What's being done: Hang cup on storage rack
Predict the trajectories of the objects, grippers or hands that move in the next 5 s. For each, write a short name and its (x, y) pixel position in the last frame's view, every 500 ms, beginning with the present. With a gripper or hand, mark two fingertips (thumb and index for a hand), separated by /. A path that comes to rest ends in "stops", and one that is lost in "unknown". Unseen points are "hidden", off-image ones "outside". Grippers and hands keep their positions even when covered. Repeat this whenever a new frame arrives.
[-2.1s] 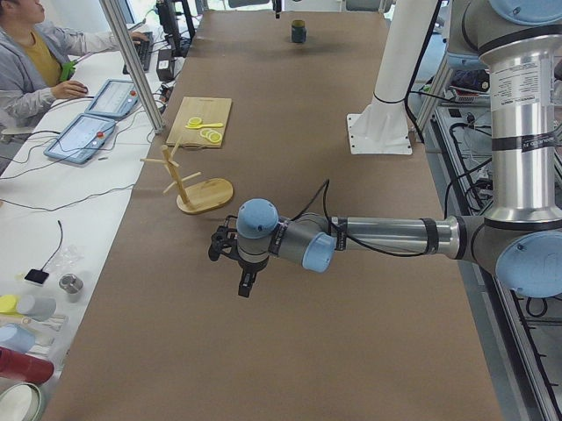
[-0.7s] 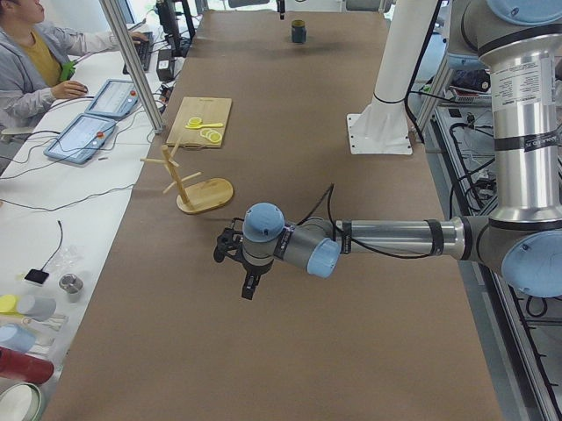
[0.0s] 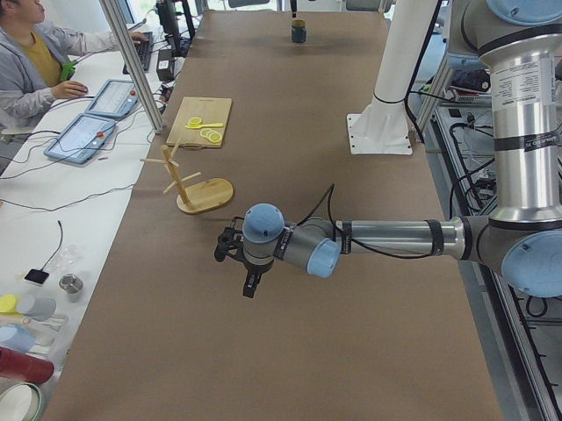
dark teal cup: (299, 32) (299, 32) (299, 32) (299, 32) (299, 32) (296, 32) (290, 34) (283, 37) (276, 55) (274, 83) (273, 106)
robot's right gripper: (295, 20)/(293, 12) (297, 24)/(295, 16) (296, 25)/(295, 18) (296, 27)/(295, 22) (297, 27)/(296, 23) (297, 27)/(297, 26) (293, 27)/(293, 27) (283, 32)/(283, 31) (273, 50)/(272, 50) (271, 81)/(271, 81) (272, 102)/(272, 101)

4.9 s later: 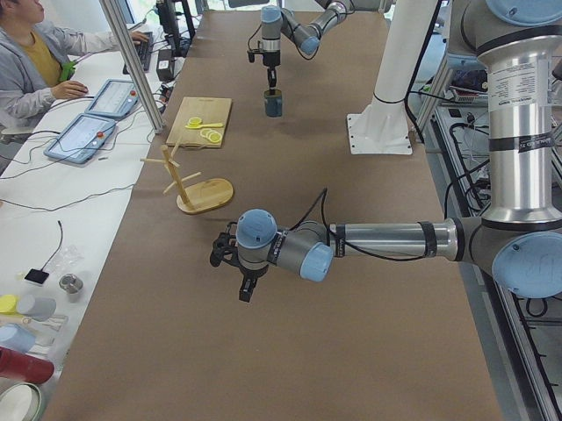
dark teal cup: (273, 103) (274, 112) (275, 121) (276, 128) stops
hand on the right: (140, 43)/(148, 39) (138, 44)/(146, 41) (137, 45)/(144, 42) (135, 46)/(142, 43) (134, 48)/(141, 47) stops
robot's left gripper: (248, 295)/(258, 267) (247, 293)/(257, 265) (246, 292)/(257, 264) (247, 276)/(257, 249) (247, 225)/(257, 199) (242, 174)/(258, 154) (248, 149)/(265, 134) (262, 142)/(280, 128) (279, 138)/(295, 126) stops
robot's right gripper: (272, 96)/(272, 96) (273, 111)/(273, 111) (274, 118)/(274, 117) (270, 112)/(269, 106) (260, 77)/(260, 72) (260, 58)/(260, 53) (263, 55)/(264, 49) (267, 46)/(268, 40) (274, 32)/(273, 25) (278, 27)/(277, 20) (280, 26)/(279, 19)

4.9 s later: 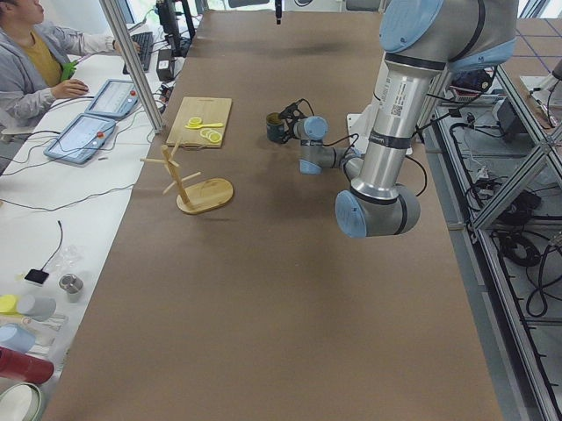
dark teal cup: (276, 128) (276, 128) (276, 128) (276, 128) (276, 128) (275, 127) (268, 118) (261, 108) (248, 108) (231, 115) (217, 124)
hand on the left: (81, 84)/(89, 89) (81, 84)/(89, 89) (81, 84)/(89, 89) (81, 84)/(89, 89) (80, 84)/(88, 89) (80, 84)/(88, 89) (80, 84)/(87, 89) (79, 84)/(87, 89) (79, 84)/(87, 89) (77, 83)/(84, 86) (67, 72)/(72, 75)
robot's left gripper: (281, 138)/(295, 126) (281, 137)/(292, 128) (279, 136)/(290, 128) (279, 136)/(289, 129) (279, 135)/(286, 130) (280, 134)/(285, 131) (281, 131)/(284, 128) (274, 116)/(278, 113) (262, 115)/(265, 111) (245, 127)/(247, 122) (234, 131)/(235, 125)

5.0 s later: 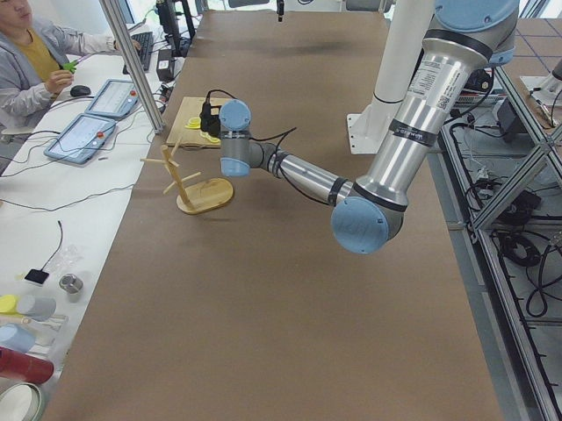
dark teal cup: (217, 124) (210, 127) (206, 126) (202, 125) (199, 125) (196, 125) (194, 125) (191, 125) (188, 127) (186, 131) (184, 135)
hand on the left: (67, 72)/(72, 75) (28, 25)/(30, 19) (17, 21)/(17, 13) (11, 24)/(10, 14) stops
robot's left gripper: (234, 131)/(235, 125) (231, 131)/(230, 125) (227, 125)/(225, 119) (222, 123)/(220, 117) (214, 123)/(212, 117) (213, 125)/(211, 120) (210, 126)/(208, 122) (205, 128)/(202, 123) (201, 129)/(198, 125) (199, 133)/(196, 129) (198, 135)/(194, 132)

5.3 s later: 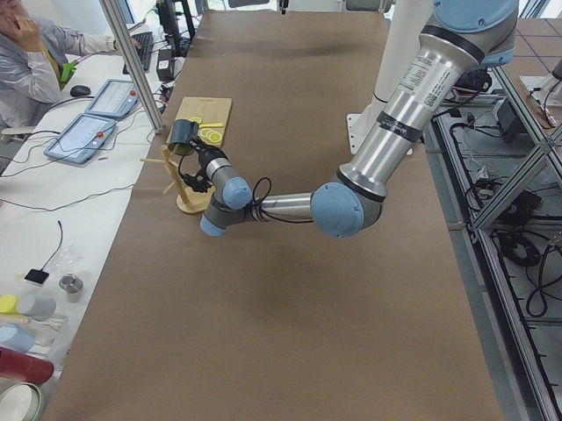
hand on the left: (14, 25)/(13, 16) (17, 25)/(17, 15) (20, 24)/(21, 14) (24, 24)/(28, 16) (28, 25)/(35, 17) (30, 25)/(40, 18) (27, 25)/(34, 17) (24, 25)/(28, 16) (18, 25)/(22, 15) (12, 25)/(16, 13) (11, 29)/(15, 18)
hand on the right: (133, 49)/(141, 48) (133, 49)/(141, 48) (133, 49)/(141, 48) (133, 49)/(141, 48) (133, 49)/(141, 48) (133, 49)/(141, 48) (133, 49)/(141, 47) (133, 49)/(141, 47) (120, 40)/(126, 36) (104, 29)/(109, 23) (67, 26)/(67, 19)
robot's left gripper: (196, 138)/(192, 135) (196, 143)/(192, 141) (197, 146)/(193, 143) (197, 147)/(193, 144) (201, 150)/(190, 143) (204, 156)/(190, 147) (208, 168)/(193, 152) (198, 173)/(190, 150) (176, 180)/(179, 151) (150, 205)/(161, 174) (149, 238)/(161, 208)

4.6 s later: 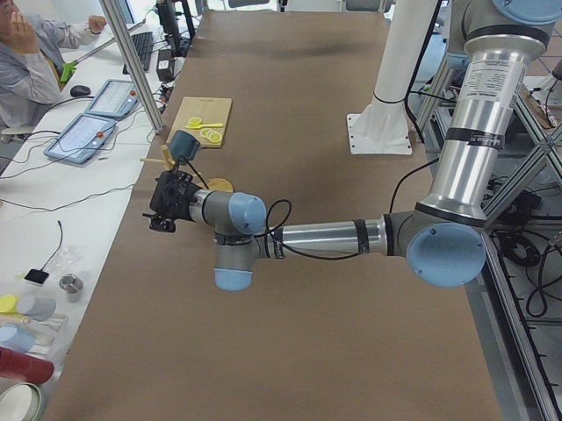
hand on the right: (102, 27)/(106, 21) (61, 26)/(61, 19) (28, 23)/(24, 14) (17, 17)/(11, 4) (18, 16)/(13, 4) (19, 16)/(15, 3) (37, 34)/(37, 25) (59, 55)/(63, 52) (53, 53)/(57, 49) (28, 34)/(26, 25) (19, 27)/(15, 17)
robot's left gripper: (147, 211)/(159, 180) (150, 240)/(162, 209) (169, 243)/(178, 212) (196, 248)/(203, 217) (231, 279)/(236, 248) (259, 304)/(263, 273) (267, 312)/(270, 280) (267, 306)/(270, 275) (261, 300)/(265, 269) (259, 299)/(263, 268) (264, 305)/(267, 273)

